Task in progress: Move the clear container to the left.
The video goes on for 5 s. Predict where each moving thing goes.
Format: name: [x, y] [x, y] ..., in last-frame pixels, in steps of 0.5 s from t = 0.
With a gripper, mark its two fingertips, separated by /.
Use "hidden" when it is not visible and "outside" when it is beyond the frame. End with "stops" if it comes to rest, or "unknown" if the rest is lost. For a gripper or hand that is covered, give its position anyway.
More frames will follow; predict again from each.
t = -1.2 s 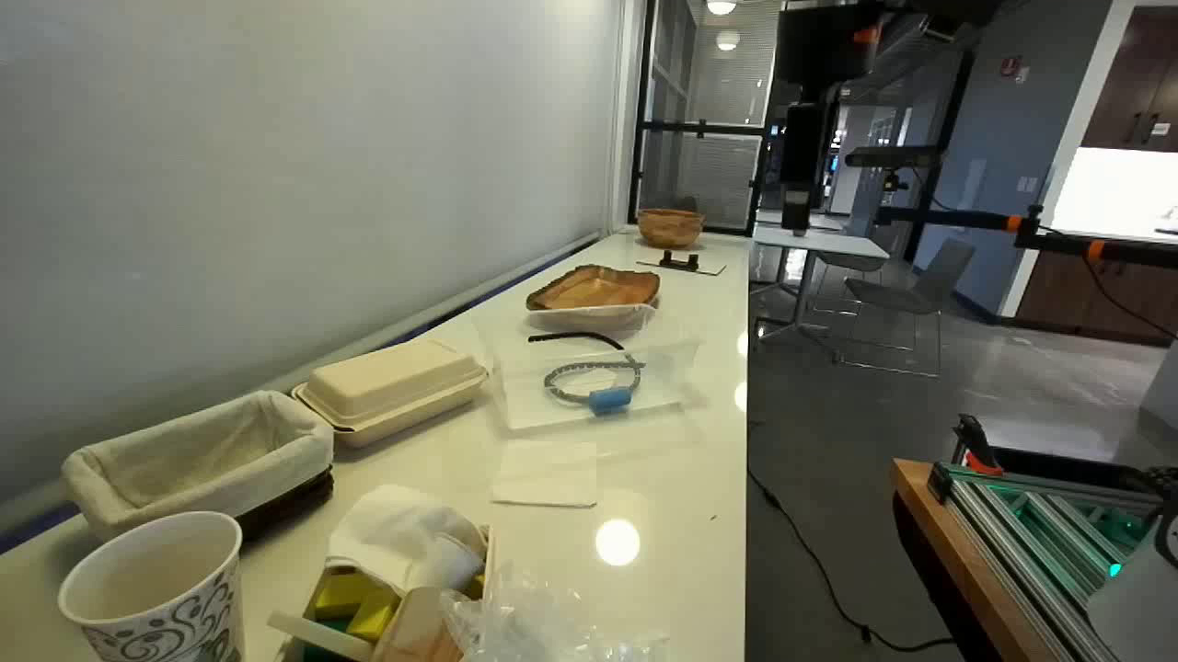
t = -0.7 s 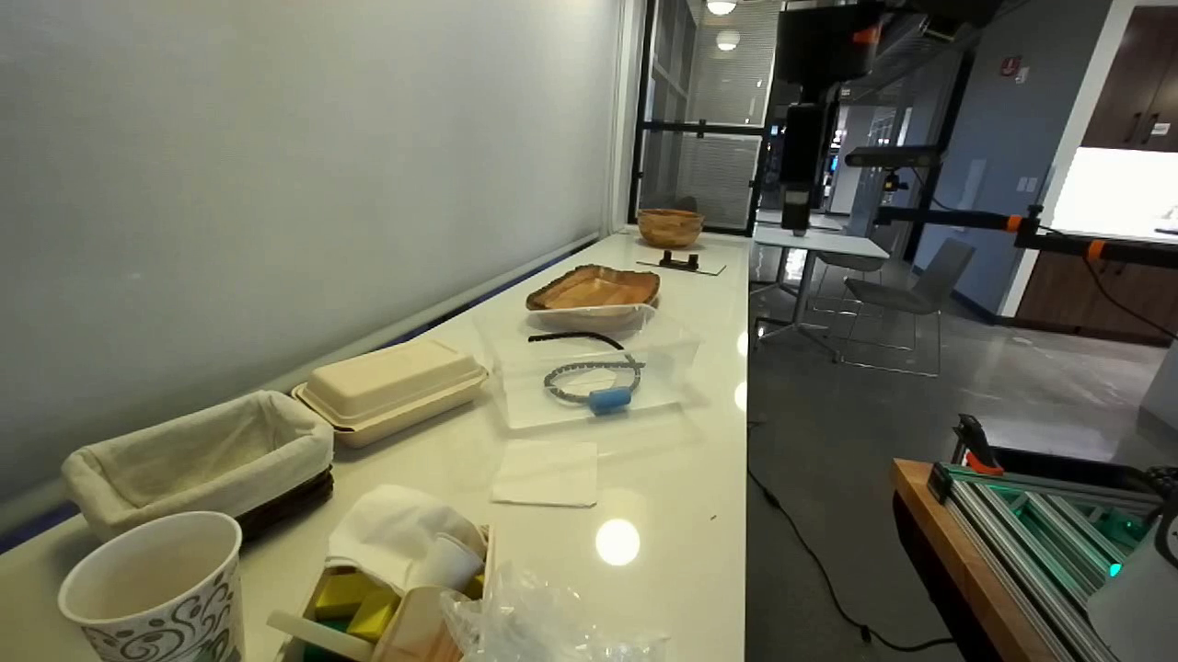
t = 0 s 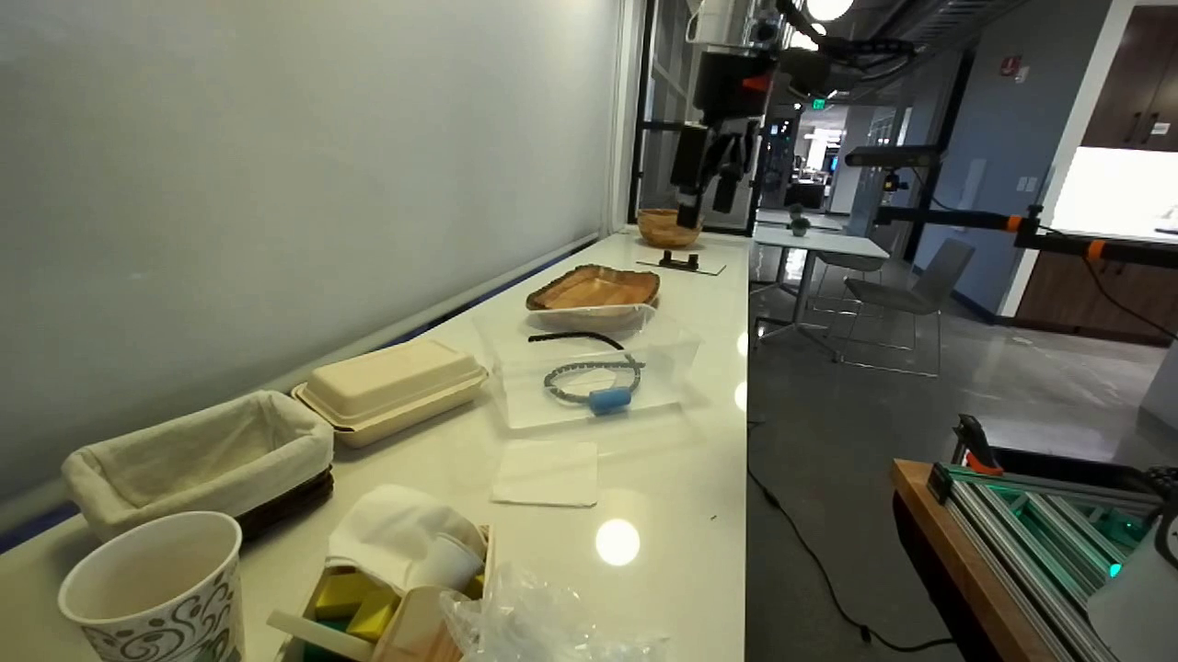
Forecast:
gripper: [719, 211]/[687, 227] [680, 239]/[664, 252] [670, 234]/[656, 246] [583, 252]/[575, 273] [566, 325]/[576, 353] [568, 338]/[580, 367] [542, 337]/[560, 370] [530, 360]/[545, 387] [535, 379]/[540, 386] [540, 369]/[542, 372] [532, 359]/[534, 362]

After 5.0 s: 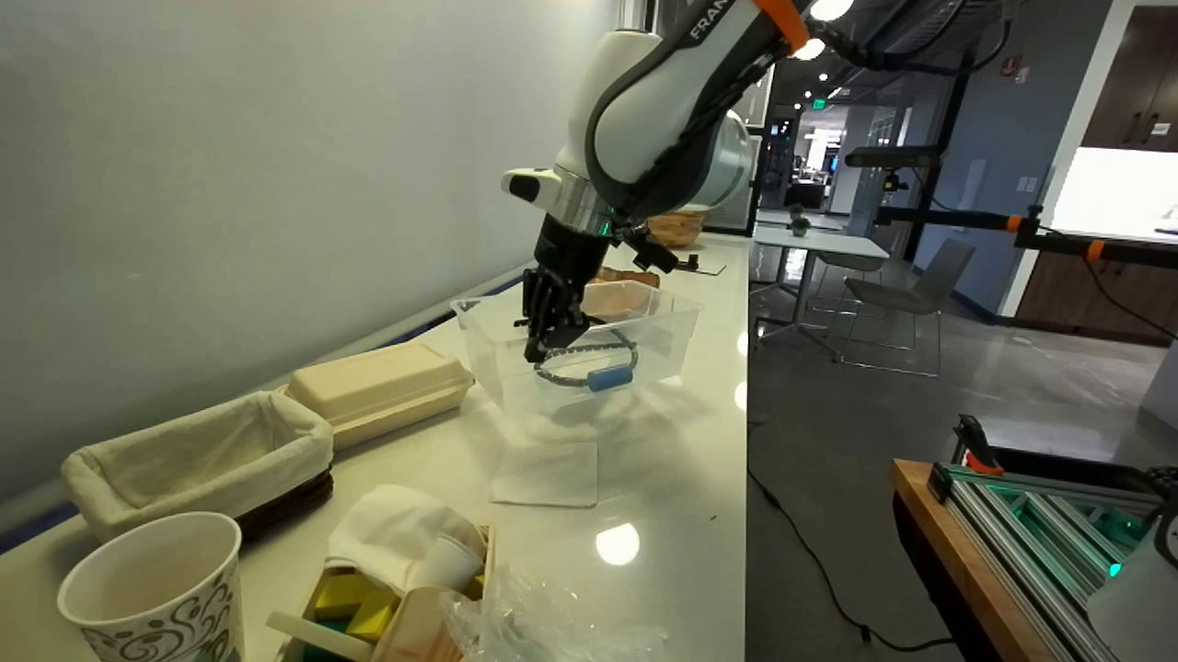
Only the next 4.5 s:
clear plastic container: [578, 346] [525, 358] [479, 388] [456, 393] [436, 395] [392, 395] [364, 393] [366, 412] stops
coiled cable with blue tape: [583, 357] [539, 367] [500, 400] [481, 405] [466, 406] [423, 410] [396, 405] [402, 417] stops
beige takeout box: [375, 392] [374, 392] [374, 392] [369, 391] [364, 390] [337, 382] [315, 379] stops
cloth-lined basket: [201, 473] [201, 473] [201, 473] [195, 474] [190, 476] [138, 495] [114, 506] [105, 509] stops
gripper: [532, 359]/[534, 362] [507, 381]/[511, 385] [474, 413]/[479, 417] [478, 417]/[483, 420] [453, 425]/[458, 428] [419, 437]/[424, 440] [409, 434]/[414, 437] [406, 420]/[435, 438] [413, 285]/[462, 327] [463, 193]/[491, 228]

